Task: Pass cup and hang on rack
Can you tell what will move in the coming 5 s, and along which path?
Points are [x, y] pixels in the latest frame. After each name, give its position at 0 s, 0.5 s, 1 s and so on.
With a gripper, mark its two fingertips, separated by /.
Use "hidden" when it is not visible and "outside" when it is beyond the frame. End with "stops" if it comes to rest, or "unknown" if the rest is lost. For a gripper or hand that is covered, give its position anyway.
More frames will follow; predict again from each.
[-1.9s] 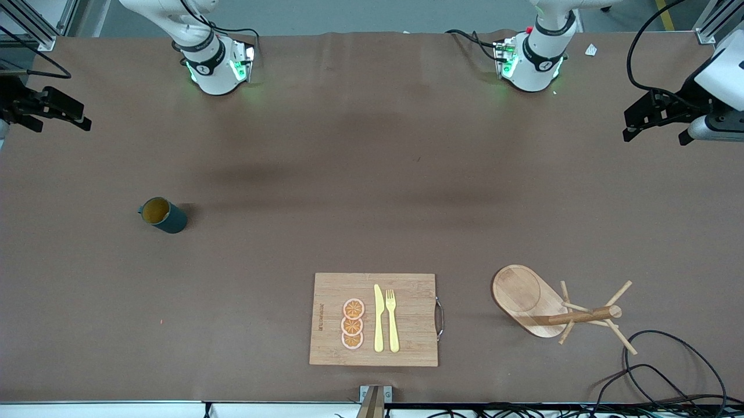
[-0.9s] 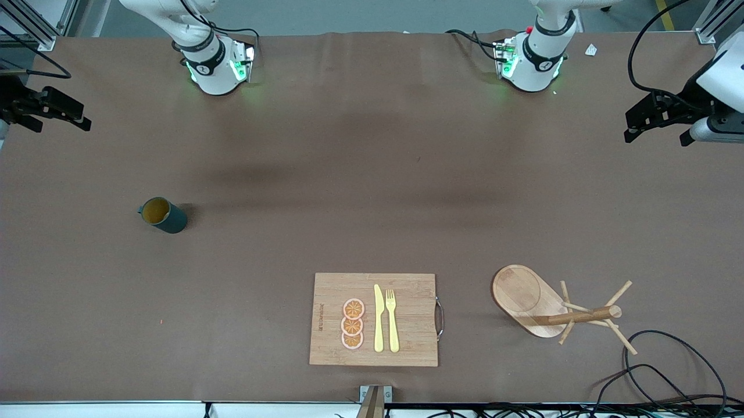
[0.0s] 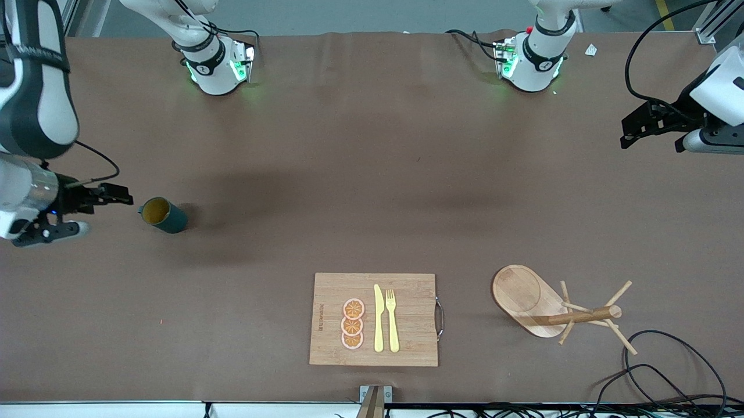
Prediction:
dark teal cup: [164, 215] [164, 215] [164, 215] [170, 219] [193, 219] [255, 210] [318, 195] [360, 186] [378, 185] [386, 186] [387, 185]
robot's left gripper: [623, 145]/[674, 148] [622, 147]/[672, 150] [618, 150]/[668, 154] [617, 150]/[667, 154] [620, 150]/[671, 154] [625, 150]/[676, 153] [622, 154]/[672, 157] [618, 156]/[668, 160] [601, 156]/[649, 161] [546, 161]/[592, 162] [493, 169]/[535, 164]
robot's right gripper: [93, 209]/[129, 201] [126, 230]/[155, 213] [130, 237]/[155, 218] [148, 233]/[158, 225] [175, 229]/[177, 228] [243, 217]/[245, 216] [309, 202]/[310, 201] [351, 190]/[352, 190] [367, 191]/[368, 190] [375, 194]/[376, 193] [374, 196]/[381, 192]

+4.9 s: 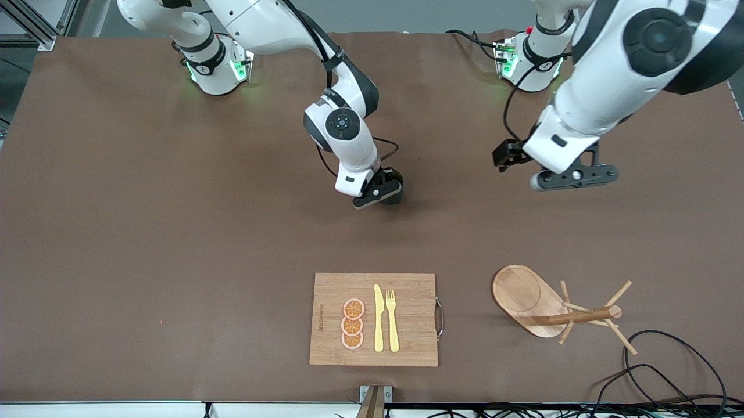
robot's left gripper: [500, 168]/[543, 164] [462, 171]/[502, 163] [440, 164]/[479, 152] [417, 159]/[452, 141] [381, 164]/[410, 144] [358, 166]/[379, 146] [357, 171]/[374, 151] [364, 180]/[377, 162] [366, 181]/[378, 165] [372, 179]/[377, 172] [370, 180]/[373, 175]
robot's right gripper: [376, 195]/[380, 193] [366, 200]/[391, 190] [350, 192]/[381, 180] [276, 203]/[311, 198] [206, 213]/[244, 213] [108, 208]/[150, 209] [60, 199]/[103, 201] [47, 199]/[93, 202] [49, 192]/[95, 195] [33, 159]/[81, 161] [30, 134]/[78, 137]

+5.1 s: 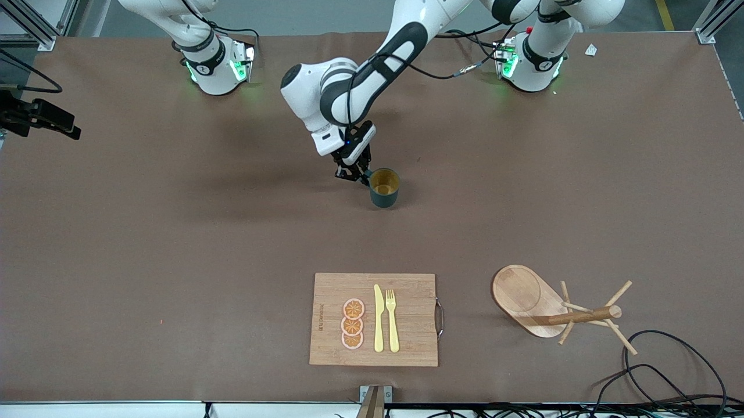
dark teal cup: [382, 188] [408, 199] [468, 222] [508, 244] [528, 272] [534, 288] [541, 297] [551, 300] [557, 302] stops
robot's left gripper: [366, 181]/[370, 176] [380, 190]/[383, 183] [444, 207]/[448, 199] [495, 229]/[499, 221] [531, 258]/[532, 249] [531, 276]/[530, 267] [544, 287]/[542, 278] [553, 291]/[551, 282] [563, 294]/[560, 285] stops

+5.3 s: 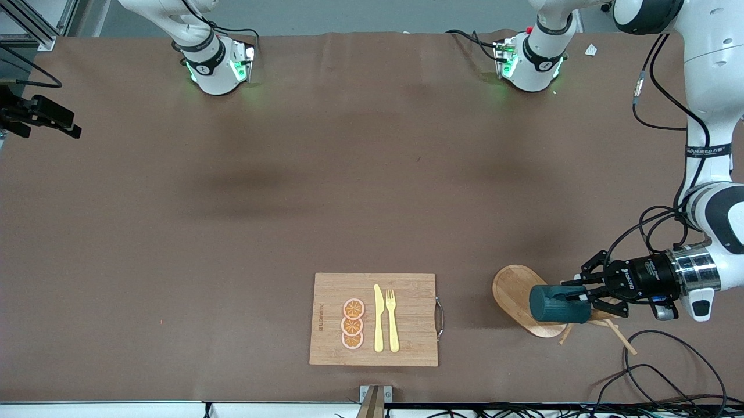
robot's left gripper: [566, 296]/[563, 287] [571, 299]/[568, 290] [572, 301]/[568, 289] [585, 315]/[572, 276] [597, 306]/[581, 264] [581, 281]/[575, 240] [562, 239]/[583, 209] [594, 198]/[632, 181] [615, 146]/[661, 143] [613, 126]/[662, 126] [625, 125]/[676, 125]

